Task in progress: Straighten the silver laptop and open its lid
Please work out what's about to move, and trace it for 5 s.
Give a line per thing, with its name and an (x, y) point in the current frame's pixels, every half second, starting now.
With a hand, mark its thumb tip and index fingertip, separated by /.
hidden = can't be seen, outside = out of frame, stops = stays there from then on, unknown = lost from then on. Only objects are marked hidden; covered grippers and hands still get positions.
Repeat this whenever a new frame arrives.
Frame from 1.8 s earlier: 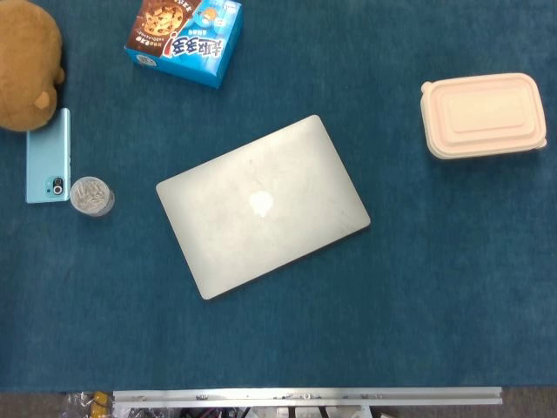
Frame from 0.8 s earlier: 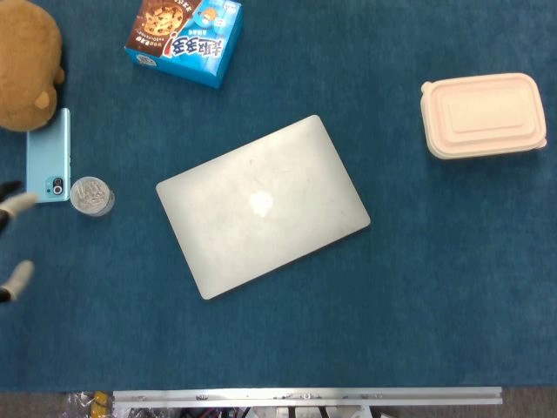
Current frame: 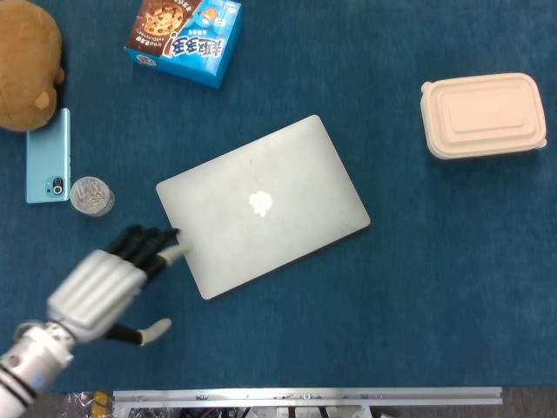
silver laptop: (263, 206) (263, 206) (263, 206) (263, 206) (263, 206) (263, 206) (263, 206) (263, 206) (262, 203) (259, 192) (259, 181)
left robot hand: (169, 322)/(188, 248) (198, 317)/(230, 250) (226, 308)/(264, 246) (242, 297)/(277, 235) (240, 296)/(275, 236) (237, 291)/(272, 231) (237, 294)/(272, 234) (237, 295)/(273, 237) (232, 288)/(266, 231) (218, 273)/(251, 216) (213, 255)/(245, 198)

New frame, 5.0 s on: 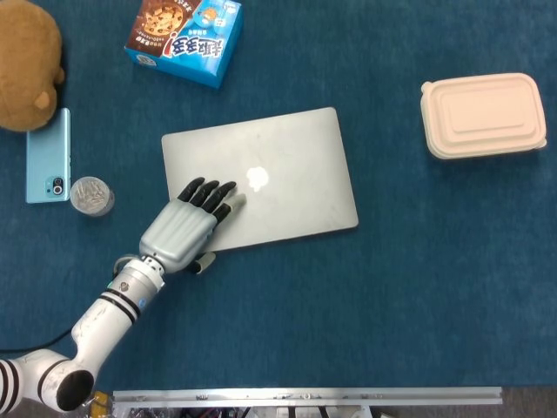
silver laptop: (259, 181) (262, 175) (264, 167) (267, 160) stops
left robot hand: (213, 255)/(245, 198) (214, 246)/(244, 188) (213, 234)/(243, 176) (211, 223)/(241, 165) (201, 216)/(227, 156) (155, 207)/(174, 140) (82, 204)/(86, 127) (46, 222)/(44, 142) (34, 235)/(34, 156) (31, 241)/(32, 161) (23, 244)/(24, 163)
right robot hand: outside outside outside outside outside outside outside (430, 198)/(412, 123) (346, 218)/(309, 147) (302, 227)/(255, 160) (278, 226)/(229, 164)

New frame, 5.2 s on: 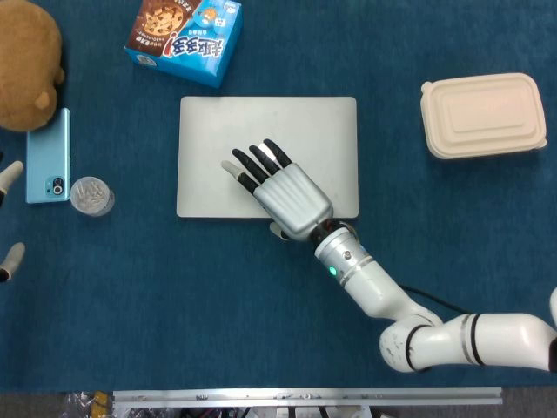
silver laptop: (268, 158) (268, 158) (267, 153) (265, 142) (263, 134) (263, 129) stops
left robot hand: (20, 245)/(20, 164) (18, 243)/(17, 163) (18, 244)/(17, 163) (23, 251)/(23, 172) (49, 267)/(62, 192) (95, 281)/(127, 213) (136, 281)/(175, 220) (167, 272)/(208, 216) (185, 259)/(225, 204) (188, 248)/(224, 193) (186, 249)/(222, 195)
right robot hand: (272, 225)/(223, 163) (265, 221)/(217, 158) (262, 215)/(217, 157) (257, 200)/(216, 149) (256, 182)/(211, 130) (256, 168)/(208, 115) (255, 159)/(207, 105) (256, 152)/(208, 98) (258, 149)/(209, 93) (259, 147)/(211, 91) (267, 135)/(218, 78)

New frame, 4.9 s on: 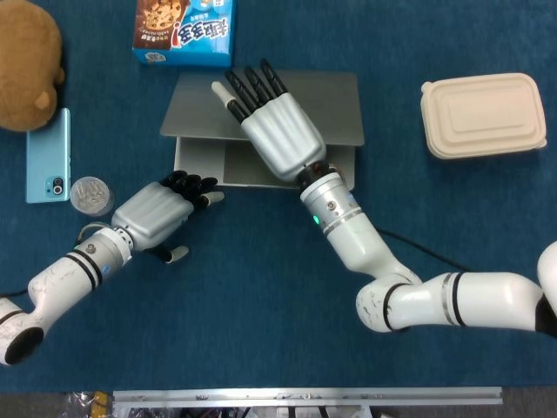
silver laptop: (265, 129) (265, 129) (267, 126) (268, 114) (268, 99) (269, 92) stops
left robot hand: (186, 249)/(222, 195) (187, 251)/(223, 197) (184, 251)/(220, 197) (184, 250)/(221, 197) (185, 250)/(221, 197) (185, 249)/(222, 197) (176, 239)/(211, 183) (134, 213)/(160, 146) (59, 202)/(64, 124) (0, 224)/(0, 142) outside
right robot hand: (263, 141)/(214, 84) (281, 113)/(232, 50) (296, 83)/(247, 21) (306, 54)/(262, 6) (325, 21)/(286, 0) (347, 6)/(315, 0) (342, 8)/(311, 0) (393, 15)/(372, 0) (511, 69)/(508, 6) outside outside

